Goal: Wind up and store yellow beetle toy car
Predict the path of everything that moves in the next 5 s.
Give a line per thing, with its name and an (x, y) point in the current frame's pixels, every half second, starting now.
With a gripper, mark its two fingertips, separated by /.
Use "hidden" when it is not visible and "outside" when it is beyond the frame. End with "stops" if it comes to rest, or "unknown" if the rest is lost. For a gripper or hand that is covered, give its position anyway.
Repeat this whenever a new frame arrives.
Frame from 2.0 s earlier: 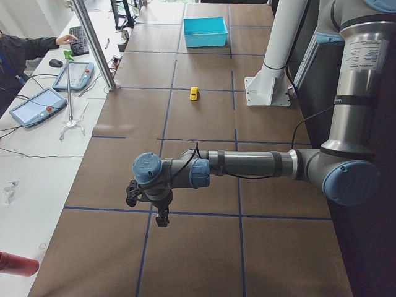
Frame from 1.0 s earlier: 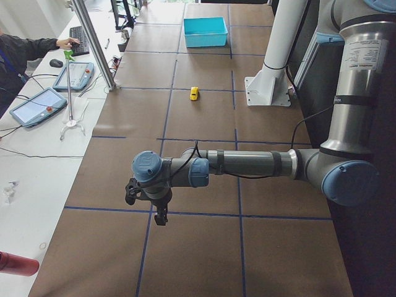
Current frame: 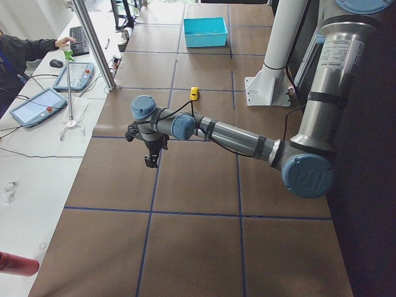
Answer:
yellow beetle toy car: (194, 93) (194, 93) (194, 93) (194, 93) (194, 93) (194, 93) (194, 93) (194, 93) (194, 90) (193, 87) (192, 85)
robot's left gripper: (157, 158)/(167, 143) (171, 123)/(183, 112) (184, 95)/(197, 88) (193, 72)/(206, 66) (190, 69)/(204, 67) (188, 76)/(201, 77) (188, 85)/(201, 86) (189, 89)/(202, 91) (191, 91)/(198, 92) (190, 89)/(197, 90) (189, 81)/(197, 81)

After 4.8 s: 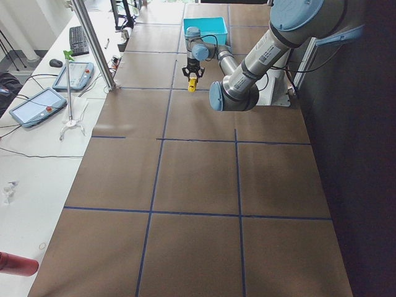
yellow beetle toy car: (192, 85) (192, 84) (191, 85) (190, 87) (189, 90) (188, 93) (187, 96) (187, 98) (188, 101) (188, 104) (187, 107)
robot's left gripper: (190, 83)/(197, 84) (189, 78)/(196, 79) (187, 82)/(195, 82) (186, 85)/(193, 85) (185, 87)/(192, 87) (185, 90)/(192, 90) (184, 93)/(192, 93) (184, 96)/(192, 96) (185, 98)/(193, 98) (184, 101)/(192, 101) (184, 104)/(192, 104)

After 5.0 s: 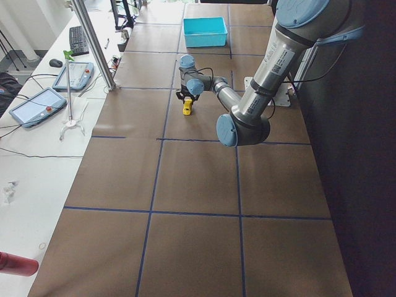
yellow beetle toy car: (187, 107) (190, 101) (192, 96) (198, 76) (205, 54) (206, 50) stops
robot's left gripper: (184, 104)/(192, 104) (185, 104)/(193, 105) (182, 103)/(195, 103) (181, 102)/(195, 103) (180, 104)/(194, 104) (178, 109)/(192, 109) (169, 115)/(184, 115) (158, 128)/(174, 125) (153, 160)/(168, 150) (153, 192)/(165, 175) (161, 208)/(167, 187)
robot's right gripper: (199, 4)/outside (199, 4)/outside (199, 4)/outside (199, 4)/outside (199, 4)/outside (199, 4)/outside (198, 4)/outside (198, 8)/(192, 3) (204, 21)/(195, 17) (207, 34)/(196, 31) (213, 42)/(201, 41)

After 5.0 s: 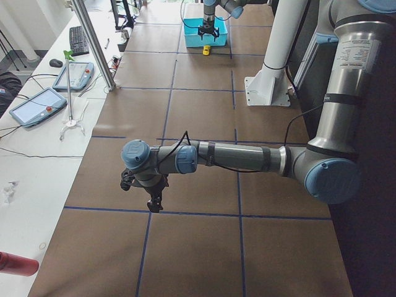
yellow beetle toy car: (206, 50) (206, 50) (206, 49) (206, 48) (206, 44) (205, 35) (205, 25) (205, 26) (204, 31) stops
robot's right gripper: (213, 42)/(201, 41) (214, 47)/(203, 47) (213, 50)/(202, 49) (211, 51)/(202, 51) (208, 48)/(203, 47) (208, 36)/(202, 35) (206, 24)/(201, 23) (205, 28)/(199, 28) (205, 34)/(200, 34) stops

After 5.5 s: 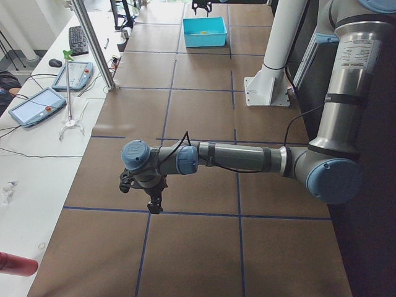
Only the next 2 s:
robot's right gripper: (206, 22)/(195, 21) outside outside outside outside

